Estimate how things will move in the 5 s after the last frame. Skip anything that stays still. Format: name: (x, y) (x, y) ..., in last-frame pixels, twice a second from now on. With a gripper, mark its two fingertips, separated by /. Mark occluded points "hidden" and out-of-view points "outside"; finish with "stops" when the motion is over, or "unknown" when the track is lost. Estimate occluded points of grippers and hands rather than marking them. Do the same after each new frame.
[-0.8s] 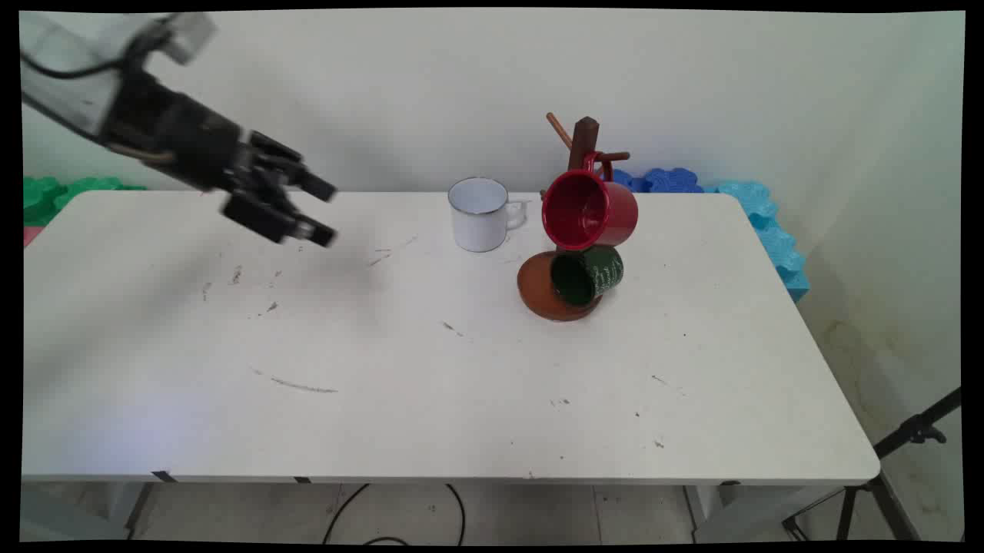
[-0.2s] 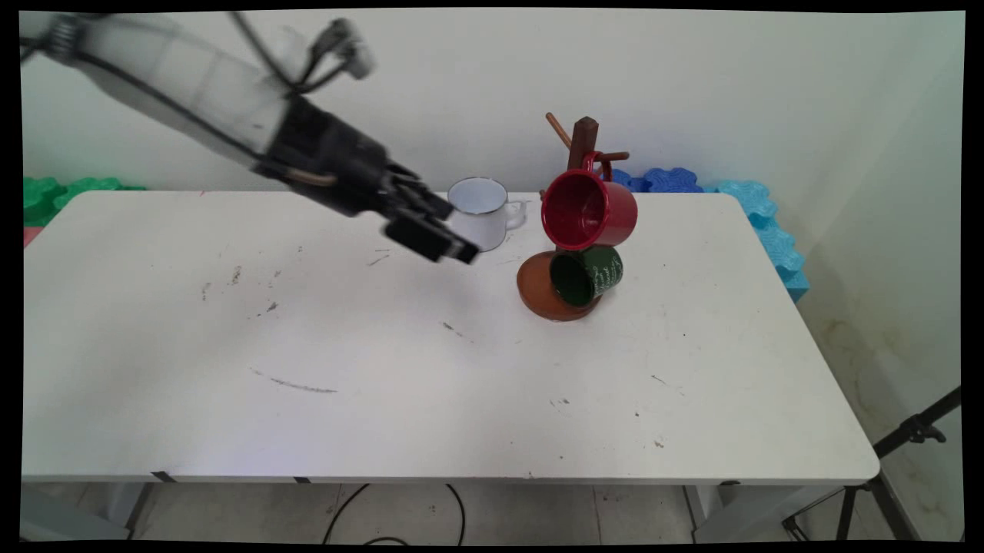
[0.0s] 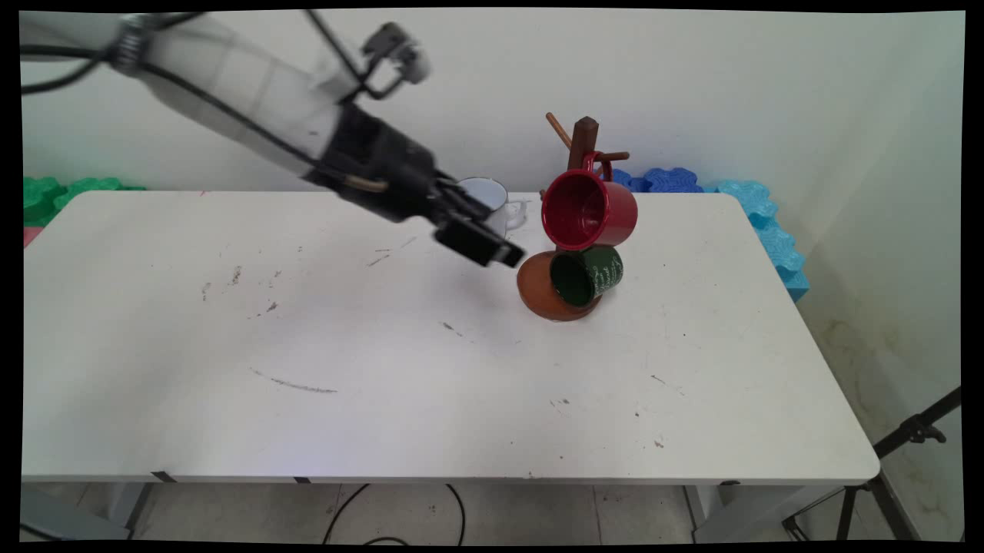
red mug: (589, 206) (589, 206) (589, 206) (589, 206) (589, 206) (589, 206) (598, 201) (604, 197) (605, 193) (603, 188) (530, 190)
robot gripper: (520, 260)/(495, 214) (599, 264)/(565, 218) (633, 264)/(597, 217) (643, 261)/(603, 214) (639, 257)/(605, 215) (628, 238)/(619, 229) (635, 235)/(626, 225) (641, 233)/(632, 222) (642, 231)/(633, 220) (639, 228)/(630, 217) (550, 233)/(546, 223)

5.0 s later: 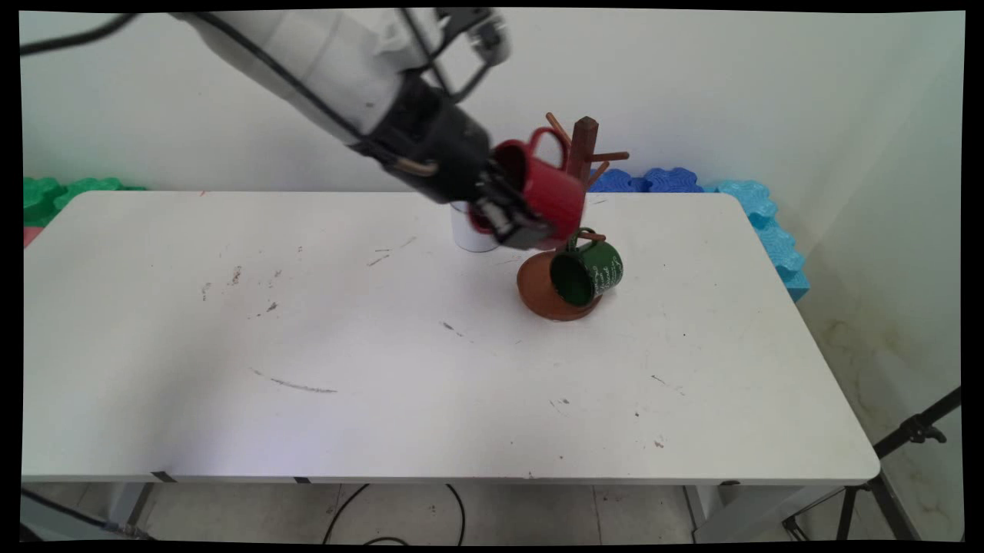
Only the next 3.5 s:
red mug: (530, 190) (442, 205) (412, 218) (385, 231) (397, 241) (414, 249) (429, 254) (437, 257)
robot gripper: (550, 233)/(546, 223) (448, 246)/(446, 237) (411, 257)/(411, 248) (379, 267)/(380, 259) (391, 275)/(392, 268) (407, 282)/(407, 274) (421, 286)/(421, 278) (427, 287)/(427, 280)

